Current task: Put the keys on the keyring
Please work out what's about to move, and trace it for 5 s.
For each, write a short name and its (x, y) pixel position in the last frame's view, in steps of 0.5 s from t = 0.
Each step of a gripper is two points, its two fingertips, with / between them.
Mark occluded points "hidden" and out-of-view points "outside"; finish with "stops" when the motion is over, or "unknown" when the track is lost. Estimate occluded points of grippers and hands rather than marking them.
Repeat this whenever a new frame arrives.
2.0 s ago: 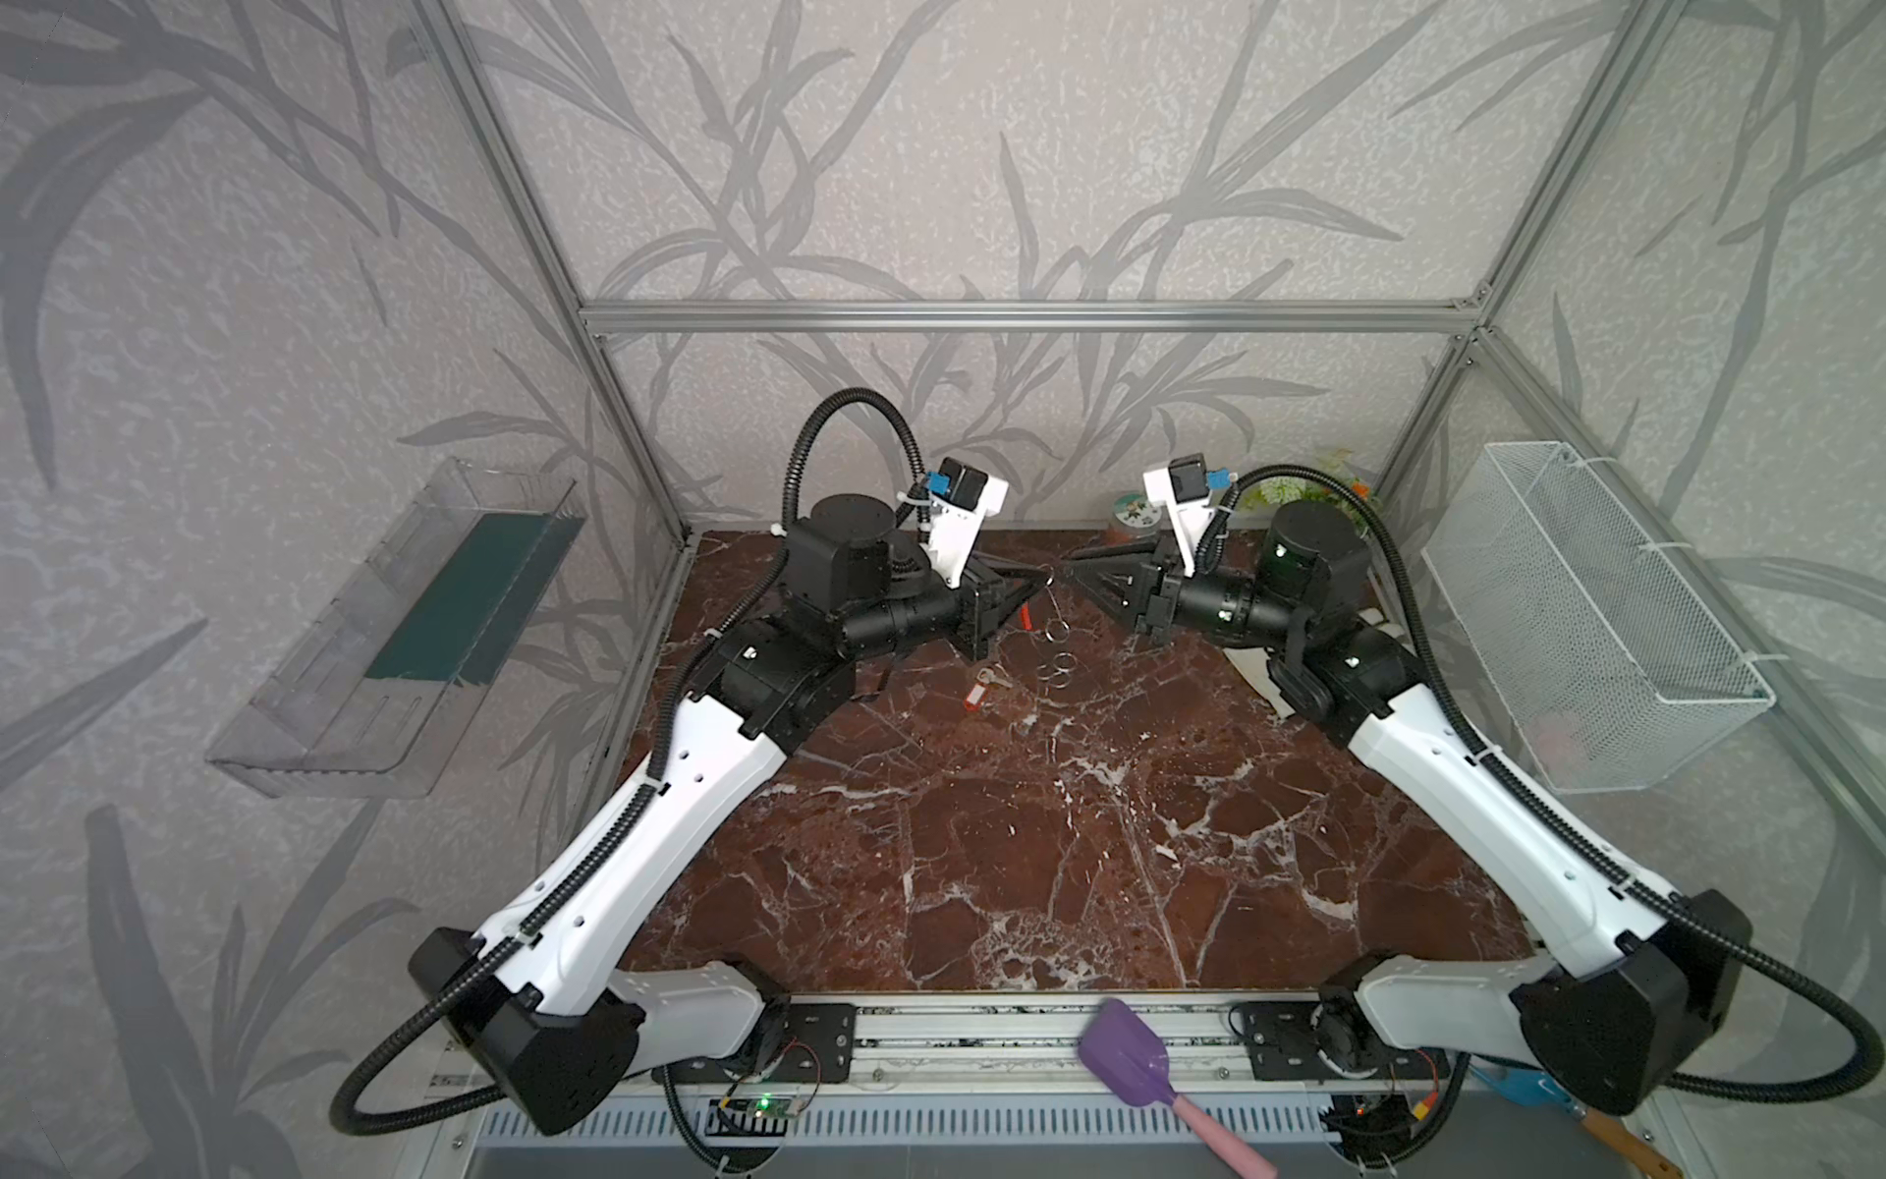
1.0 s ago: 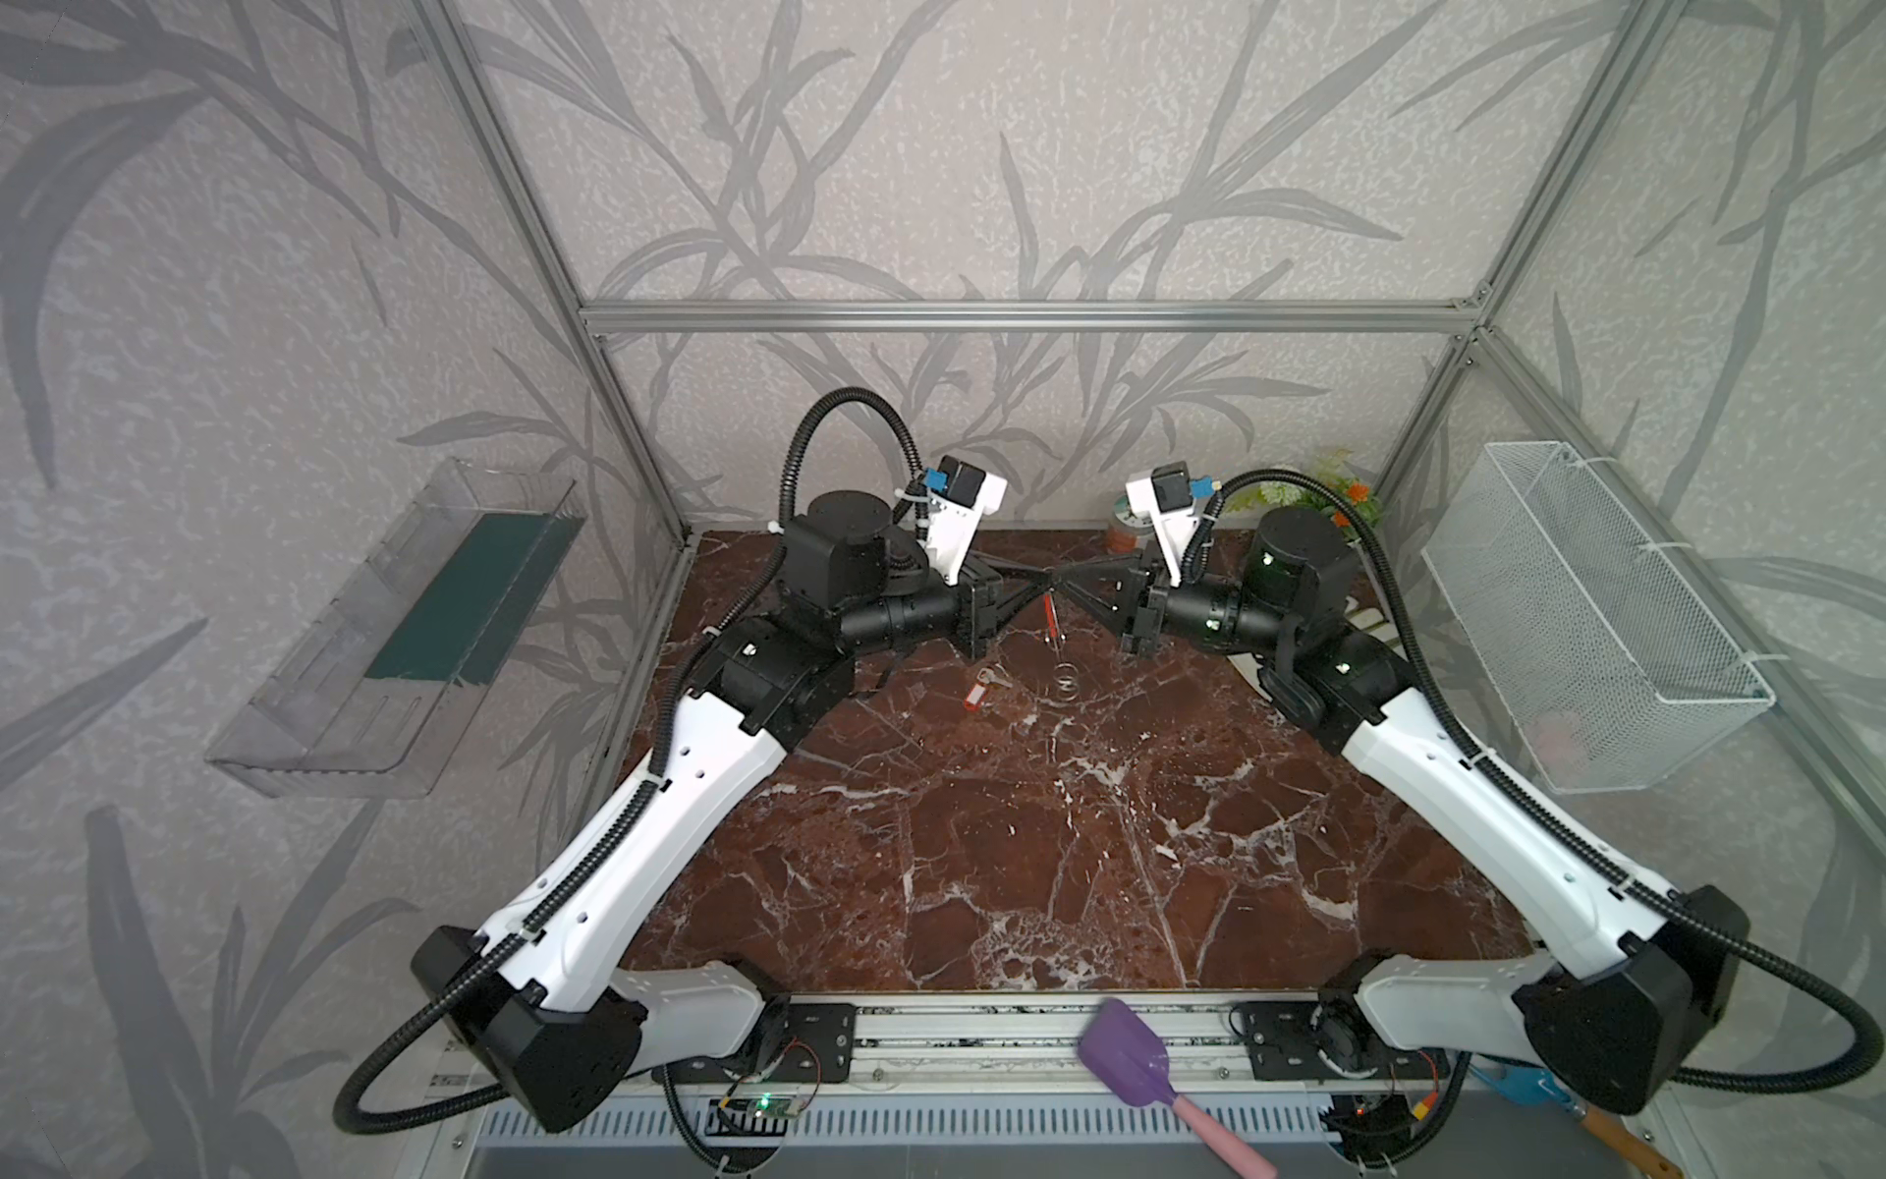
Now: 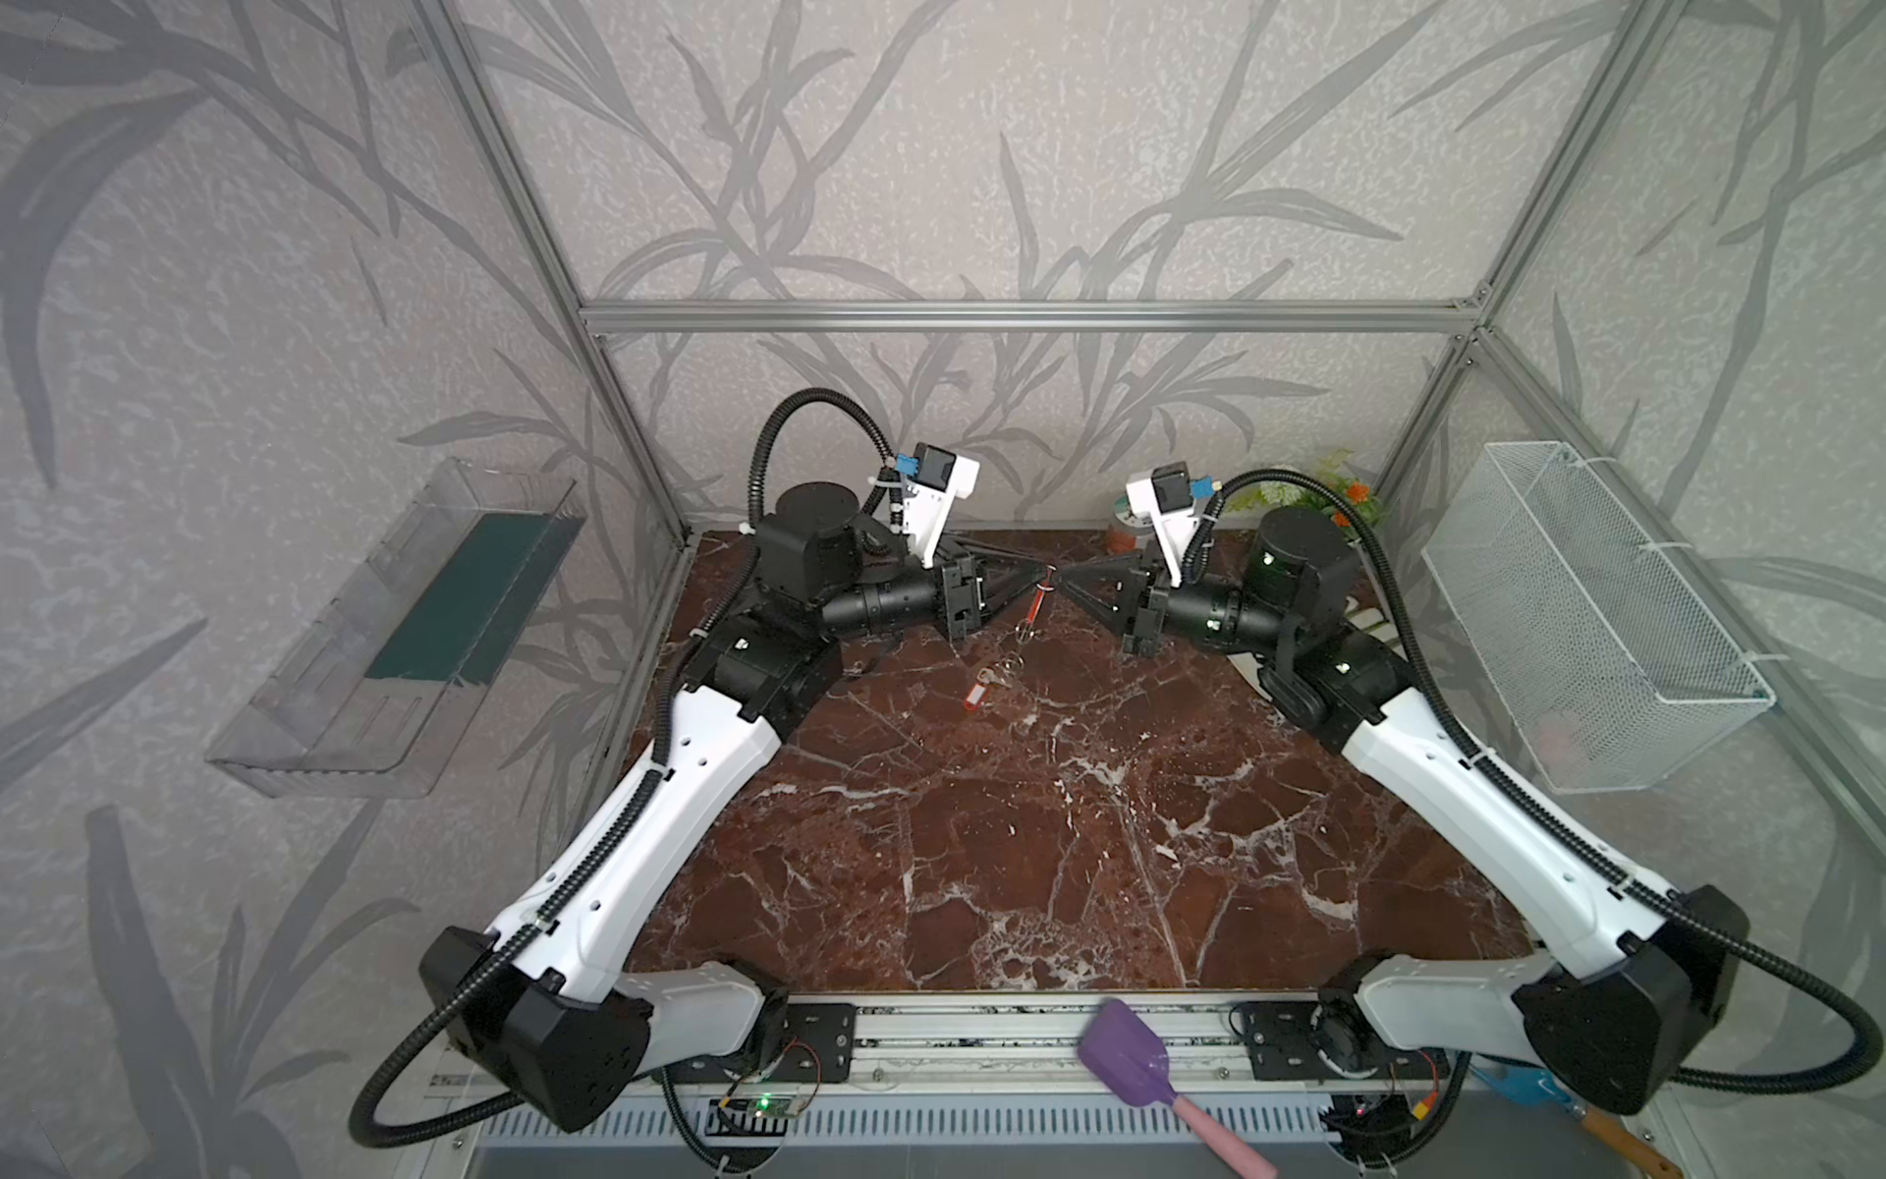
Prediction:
metal keyring with red-tagged key: (1037, 622) (1042, 622) (1050, 623) (1058, 625) (1042, 626) (1026, 627) (995, 628) (982, 649) (965, 654) (946, 663) (928, 675)
robot's left gripper: (1033, 562)/(1044, 569) (1041, 572)/(1050, 577) (1046, 571)/(1052, 574) (1053, 572)/(1054, 572) (1044, 581)/(1045, 581) (1020, 583)/(1021, 584) (990, 579)/(992, 580) (975, 601)/(977, 602) (962, 613)/(964, 613) (932, 620)/(934, 621) (904, 629)/(906, 630)
robot's right gripper: (1053, 575)/(1054, 575) (1054, 576)/(1054, 575) (1056, 572)/(1057, 571) (1057, 571)/(1057, 570) (1058, 575)/(1067, 563) (1072, 567)/(1095, 546) (1069, 585)/(1119, 567) (1114, 634)/(1181, 632) (1132, 675)/(1200, 677) (1024, 676)/(1049, 672) (978, 675)/(995, 673)

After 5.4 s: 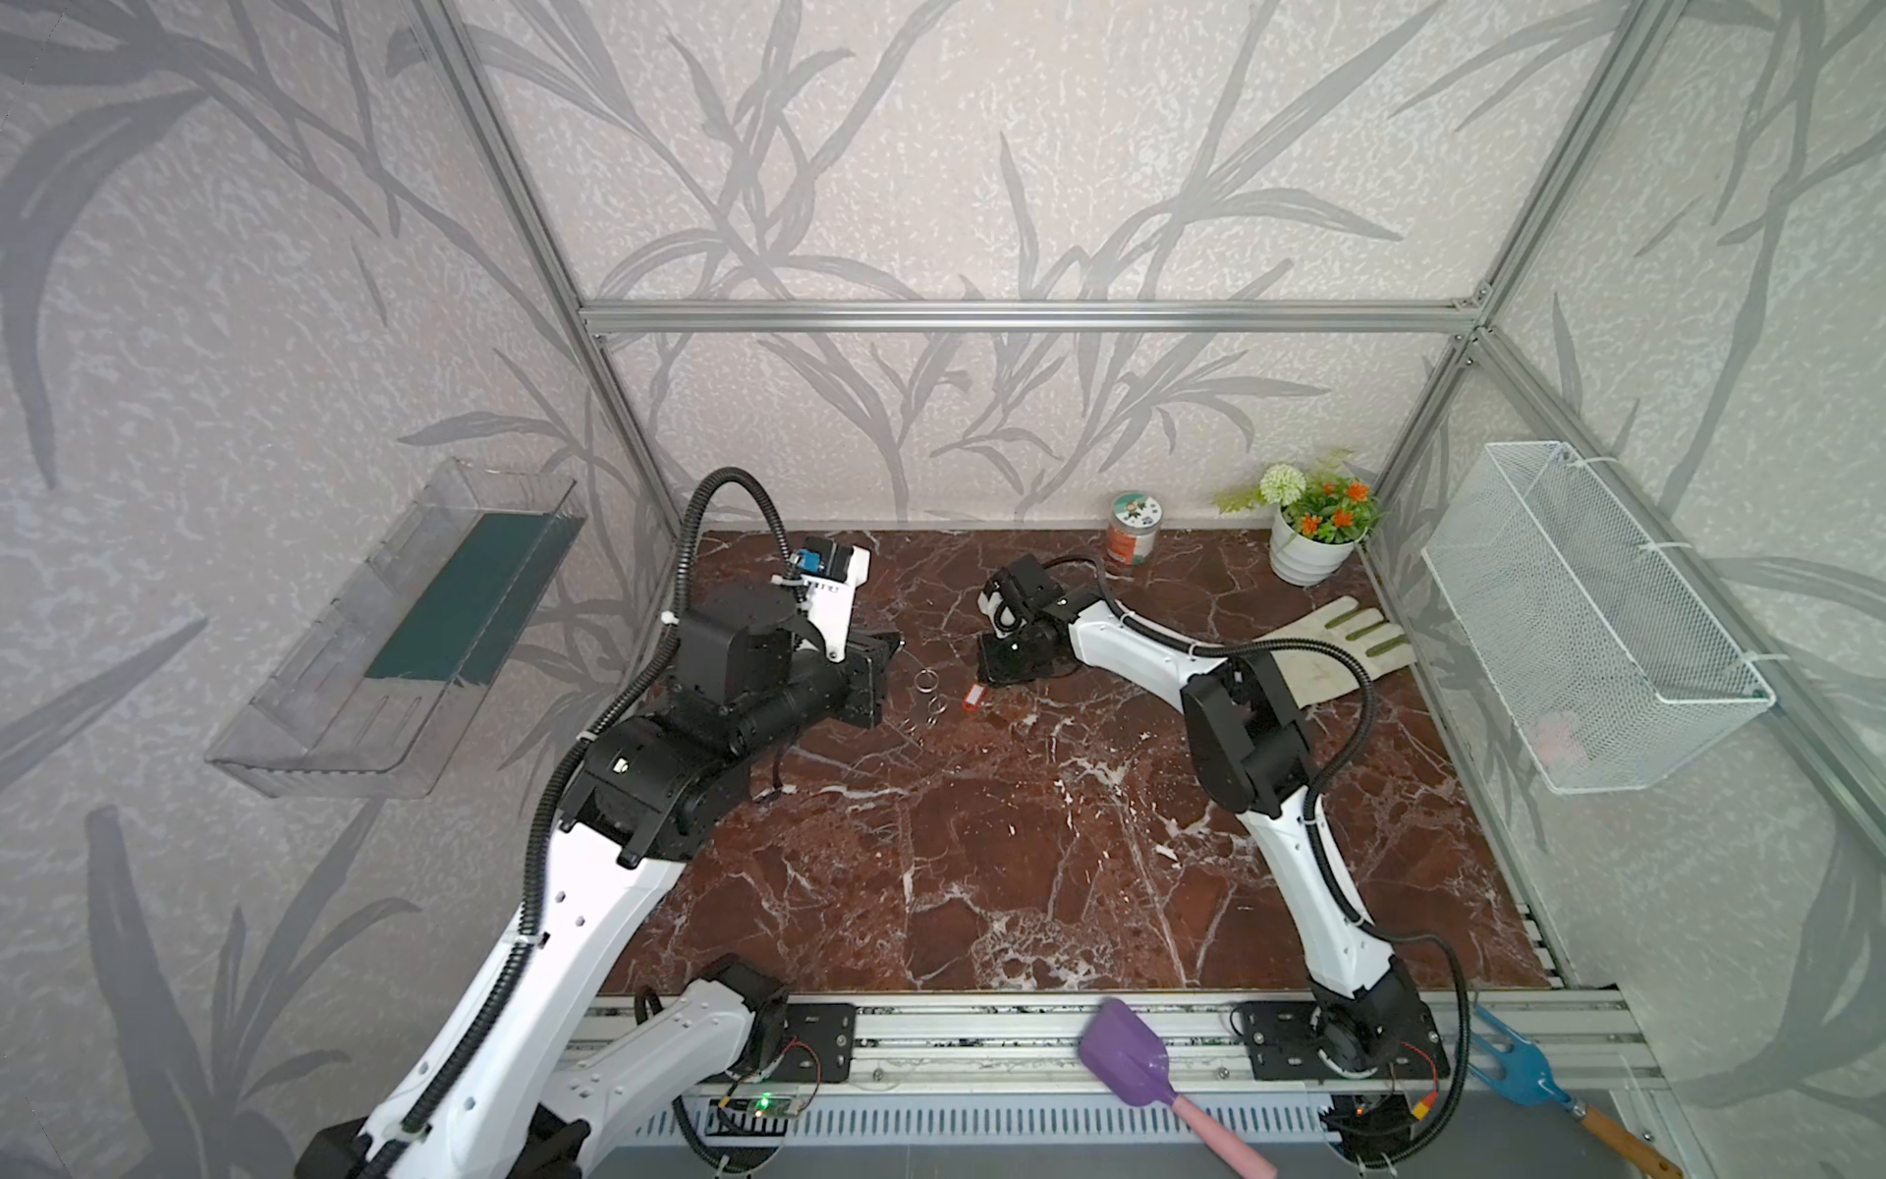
key with red and white tag: (981, 687) (1005, 713) hidden hidden hidden hidden hidden (1188, 861) stops
robot's left gripper: (895, 638)/(898, 638) (893, 645)/(895, 646) (912, 645)/(914, 646) (934, 647)/(936, 647) (928, 661)/(930, 661) stops
robot's right gripper: (977, 677)/(986, 677) (991, 688)/(992, 688) (1085, 743)/(1086, 743) (1170, 840)/(1171, 840) (1179, 863)/(1180, 863) (1167, 861)/(1168, 861) (1140, 839)/(1177, 834) (1141, 847)/(1180, 840) (1144, 860)/(1178, 854) (1145, 865)/(1168, 861) (1149, 868)/(1165, 865)

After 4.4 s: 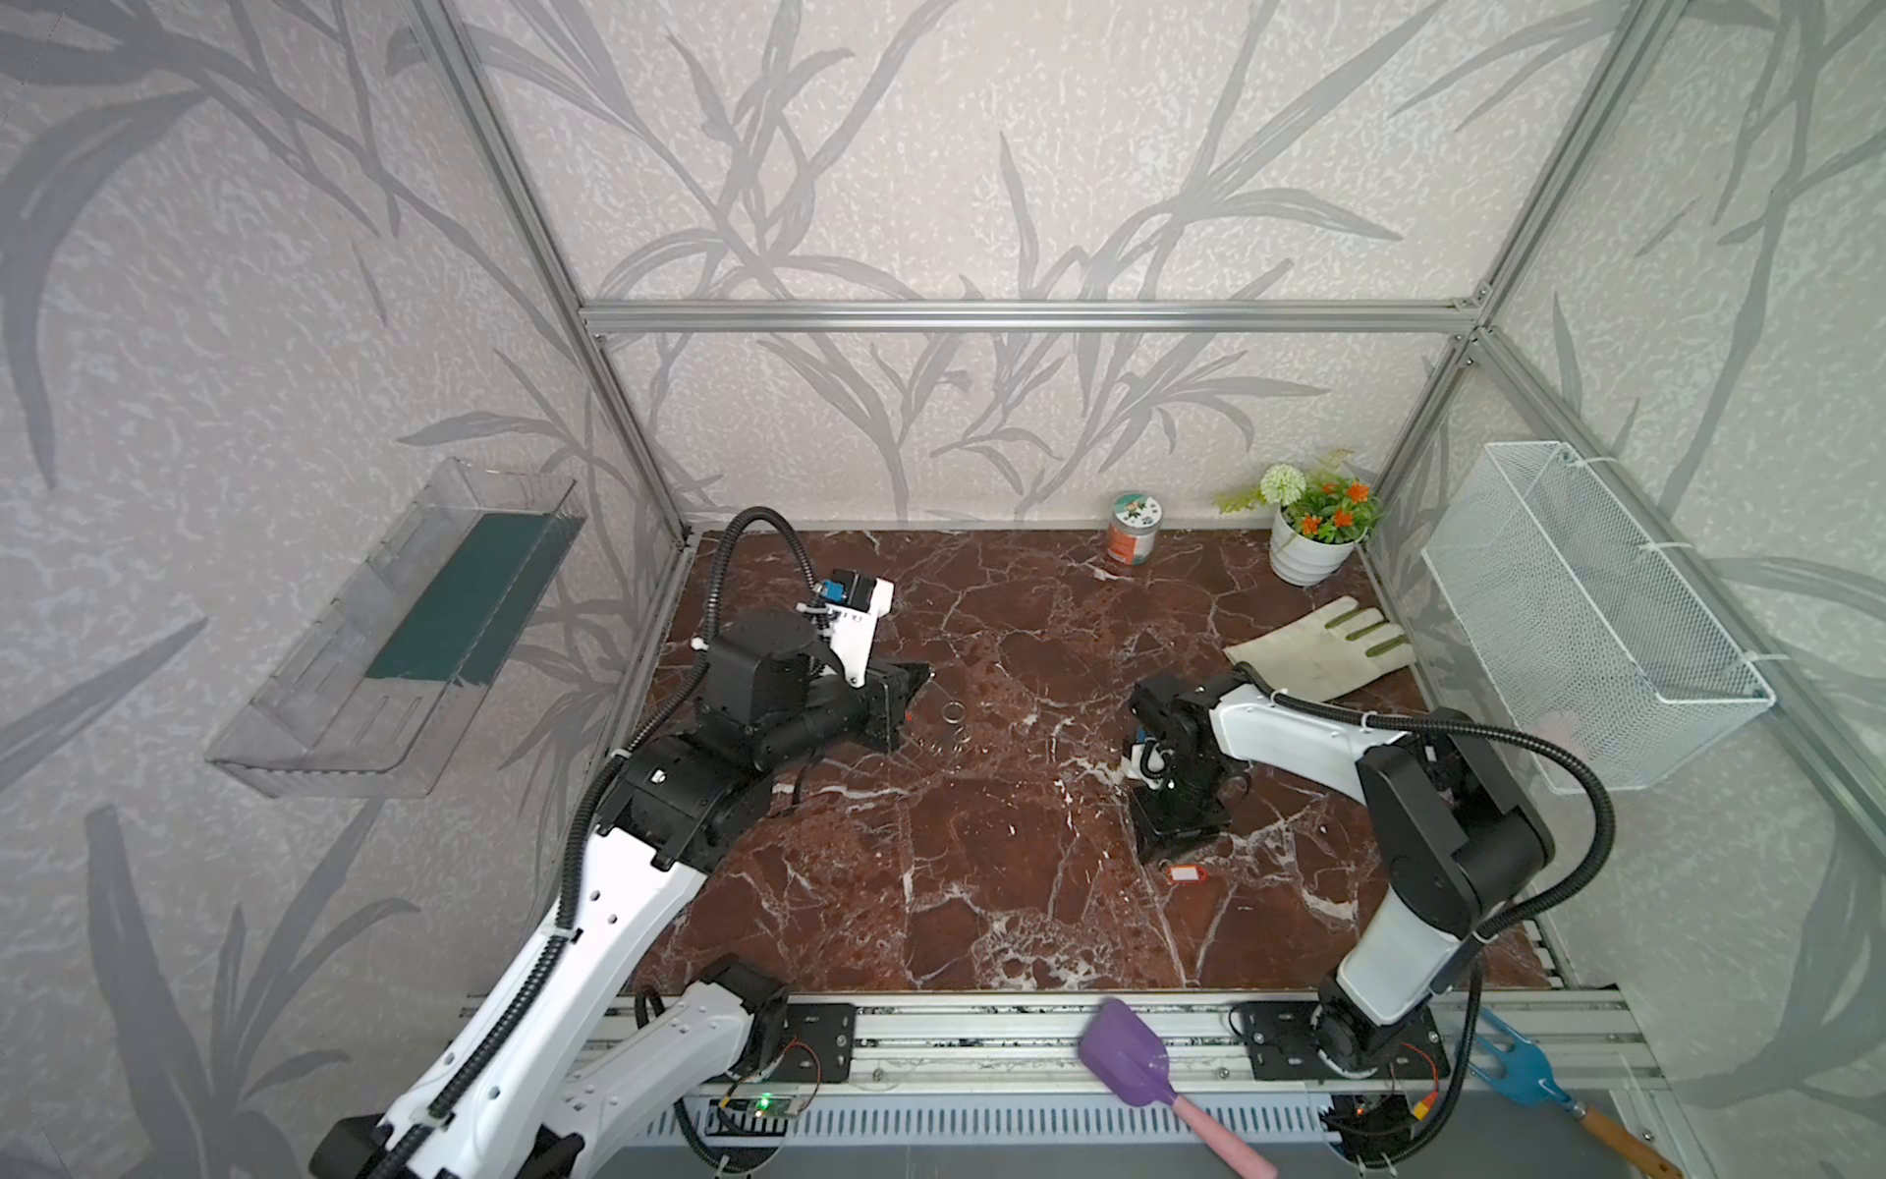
key with red and white tag: (1190, 870) (1190, 870) (1190, 870) (1190, 872) hidden hidden (1149, 837) (1183, 860) (1205, 875) (1205, 875) (1190, 881)
robot's right gripper: (1144, 864)/(1170, 860) (1149, 869)/(1166, 866) (1150, 868)/(1170, 865) (1152, 886)/(1178, 883) (1132, 893)/(1159, 892) (1100, 847)/(1126, 850) (1098, 813)/(1129, 813) (1118, 845)/(1150, 843) (1131, 874)/(1166, 873) (1176, 877)/(1225, 880) (1143, 871)/(1191, 874)

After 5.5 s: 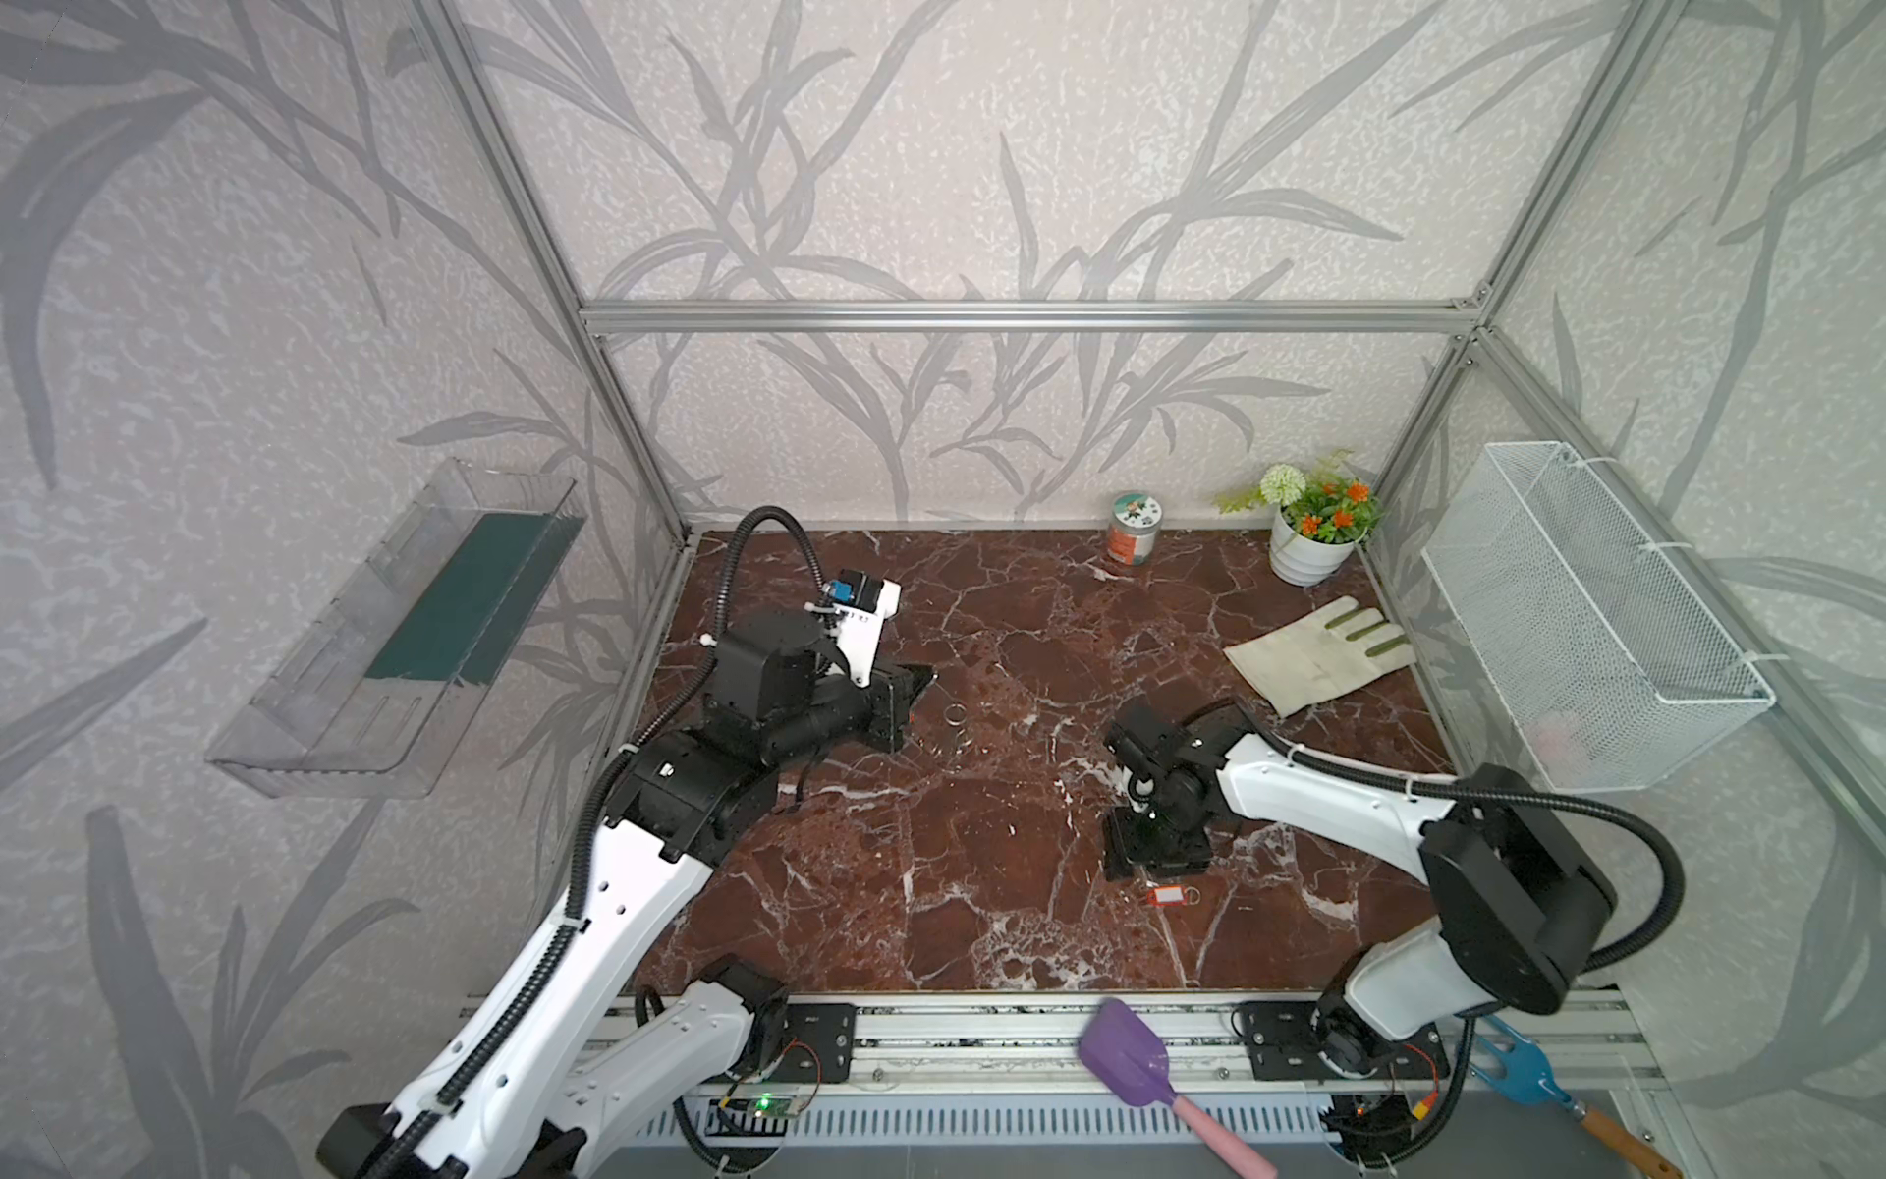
robot's right gripper: (1108, 877)/(1155, 876) (1146, 921)/(1197, 923) (1137, 893)/(1187, 894) (1105, 844)/(1152, 842) (1142, 852)/(1168, 849) (1143, 865)/(1165, 863) stops

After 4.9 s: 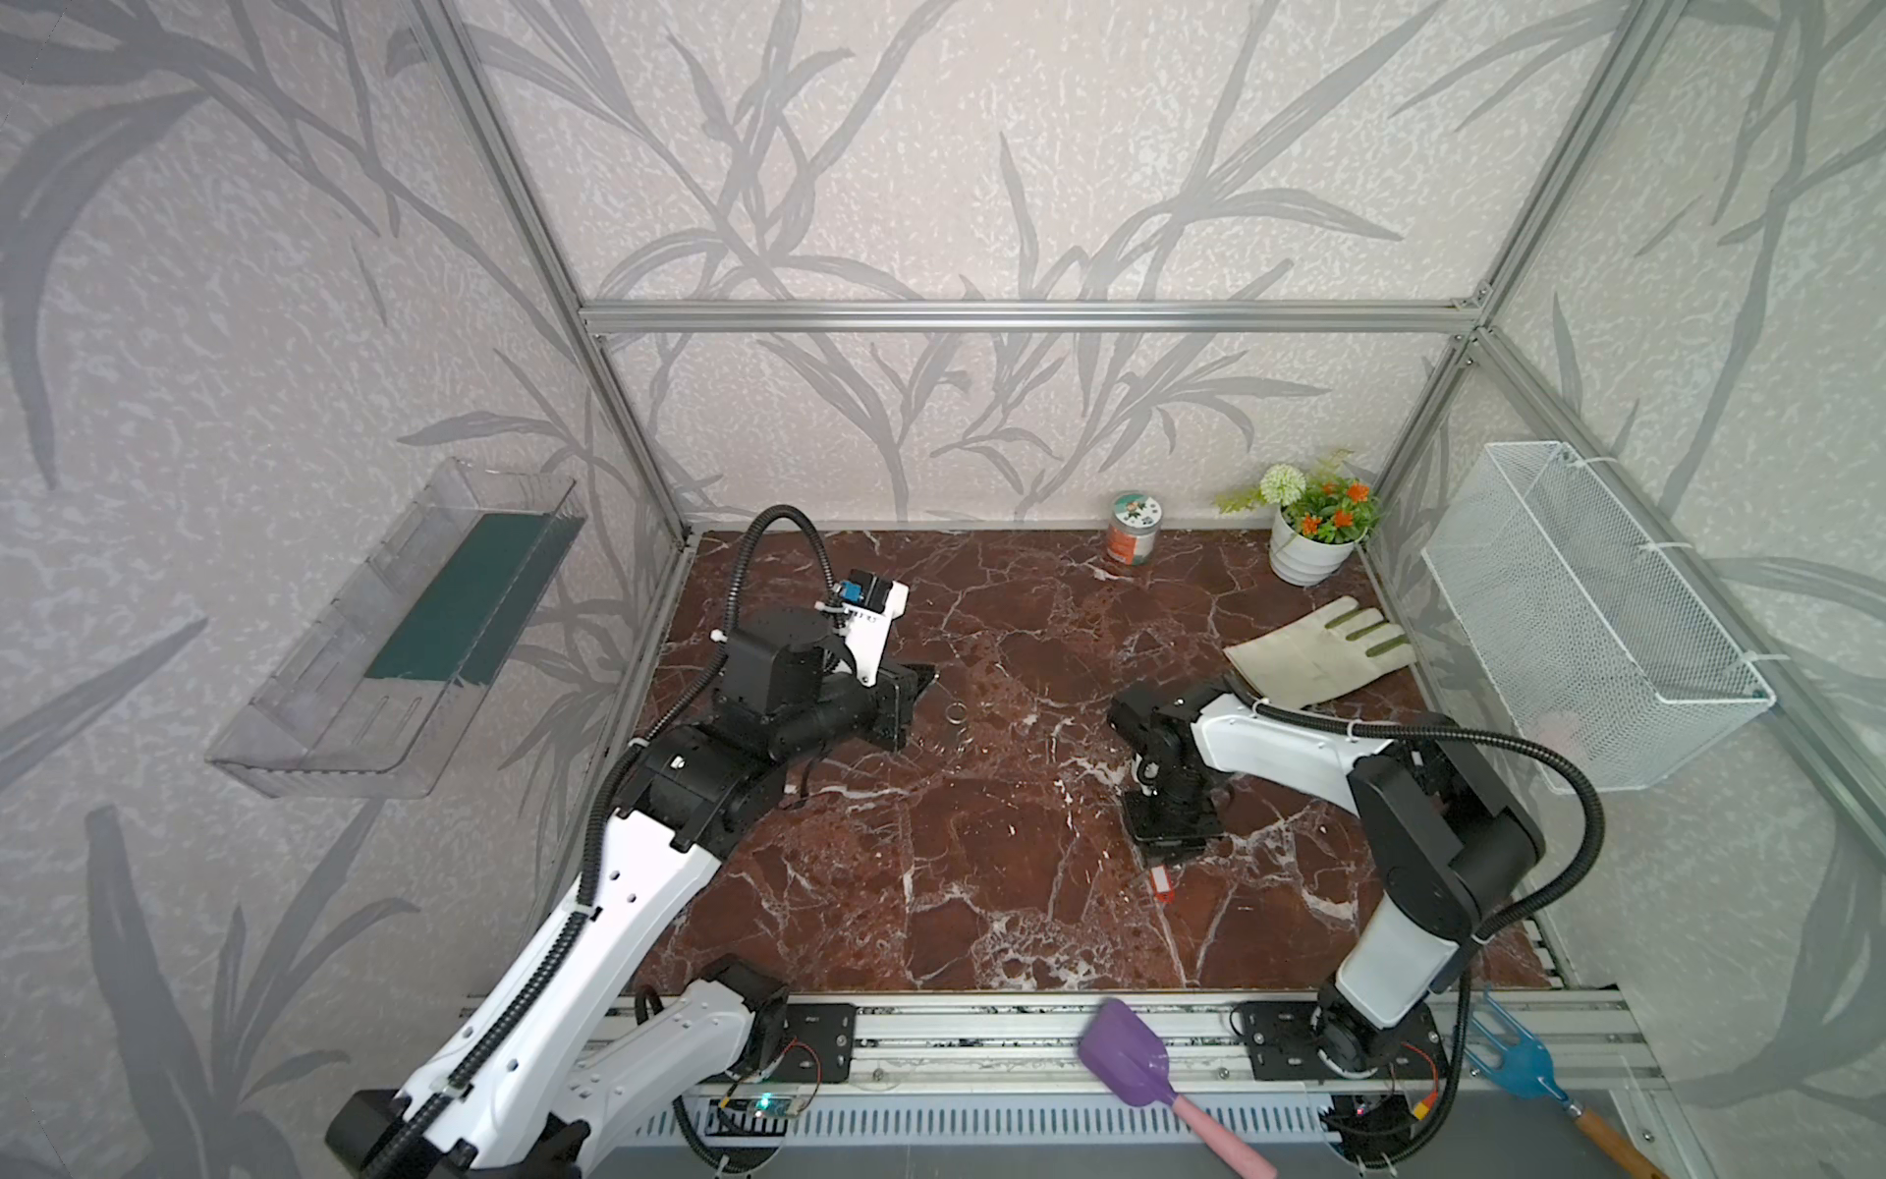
robot's right gripper: (1149, 867)/(1167, 866) (1141, 861)/(1159, 860) (1117, 842)/(1150, 840) (1138, 882)/(1176, 877) (1122, 869)/(1161, 865) (1142, 885)/(1165, 880) (1153, 879)/(1179, 870) (1133, 842)/(1161, 837) (1136, 845)/(1154, 841) (1144, 849)/(1159, 845) (1151, 852)/(1161, 850)

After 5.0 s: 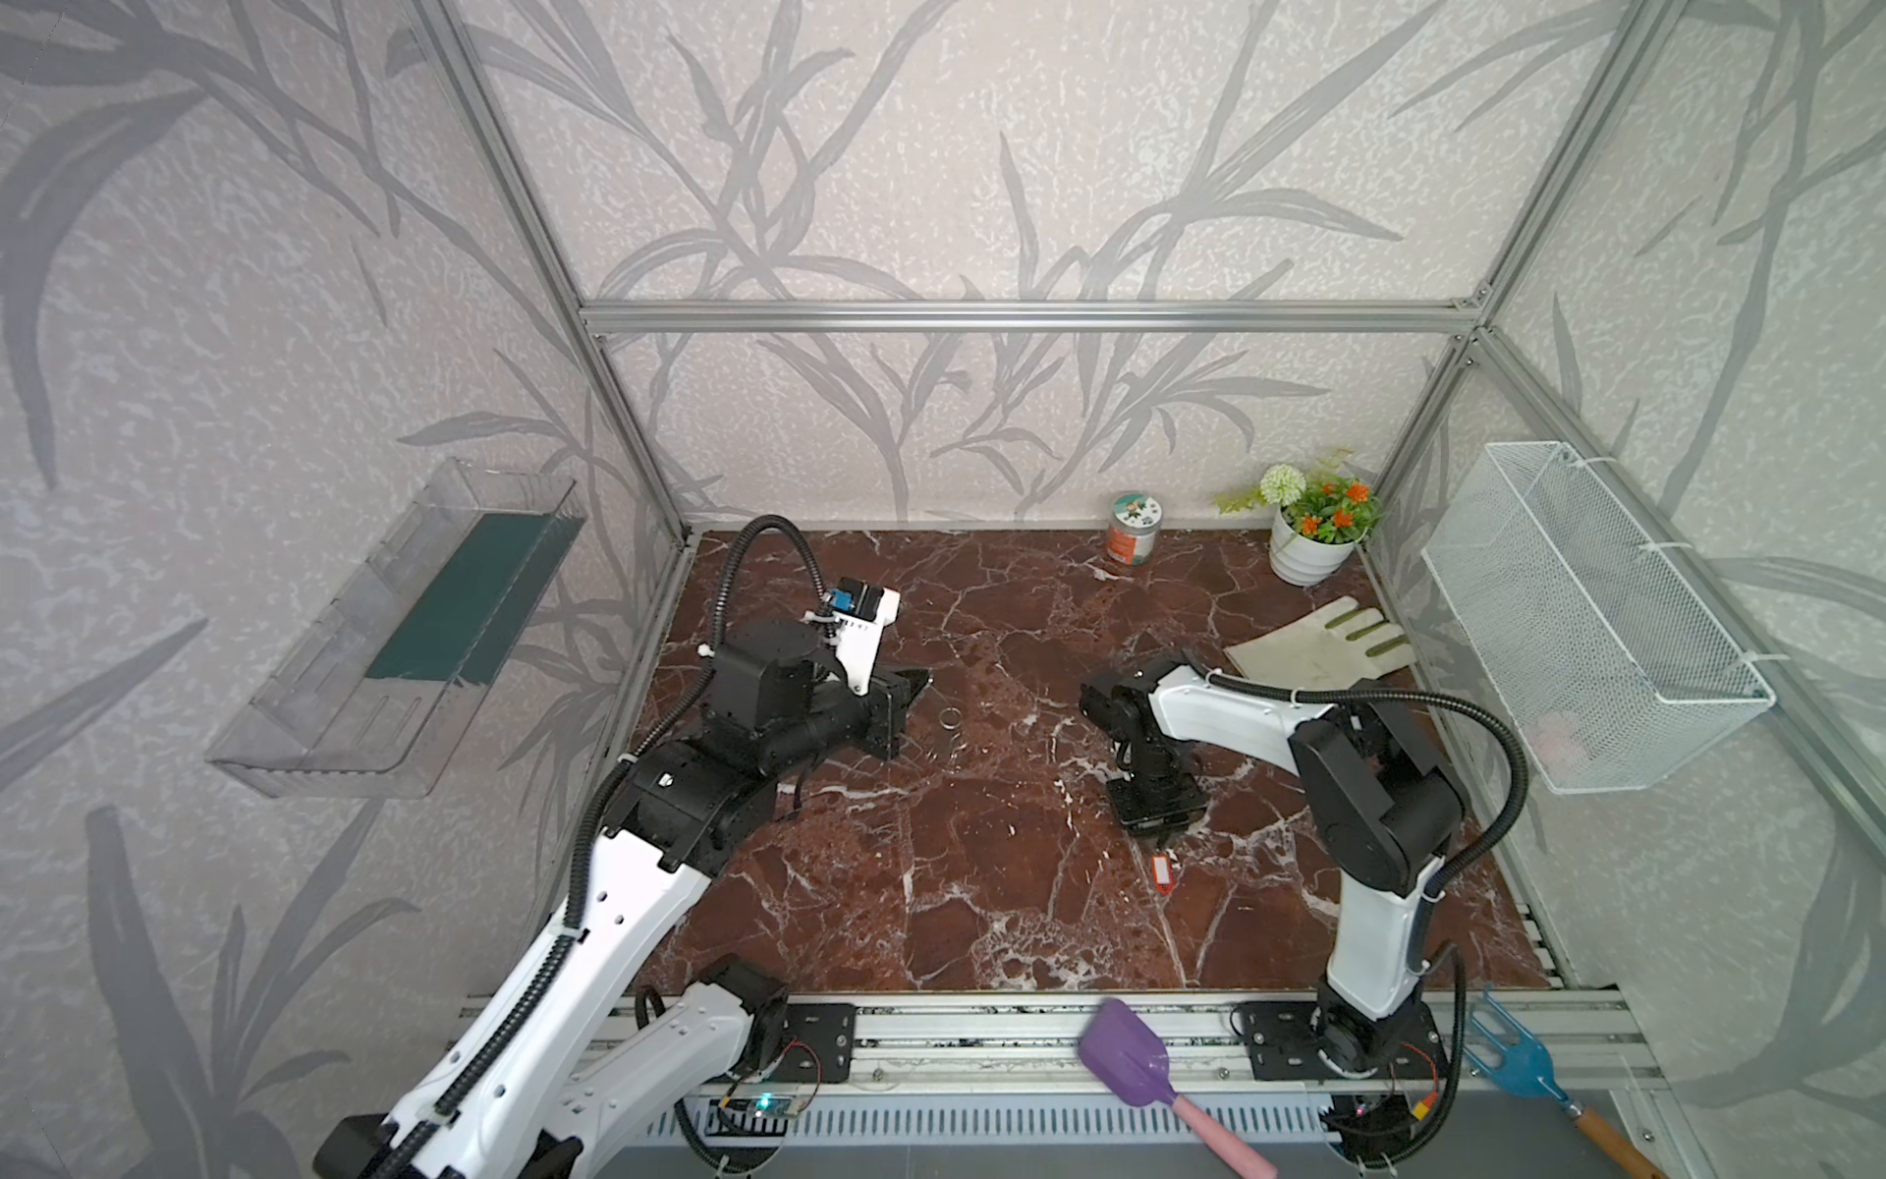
key with red and white tag: (1161, 864) (1161, 858) (1156, 855) (1148, 854) (1141, 848) (1137, 846) (1137, 846) (1137, 846) (1134, 846) (1130, 837) (1120, 799)
robot's left gripper: (926, 675)/(927, 676) (926, 675)/(927, 676) (929, 674)/(931, 674) (942, 655)/(944, 656) stops
robot's right gripper: (1151, 852)/(1161, 850) (1154, 842)/(1156, 842) (1146, 838)/(1147, 838) (1127, 835)/(1128, 835) (1112, 828)/(1127, 826) (1113, 807)/(1128, 803) (1121, 827)/(1135, 824) (1119, 828)/(1130, 827) (1120, 829)/(1126, 829) (1120, 822)/(1121, 822) (1123, 776)/(1125, 776)

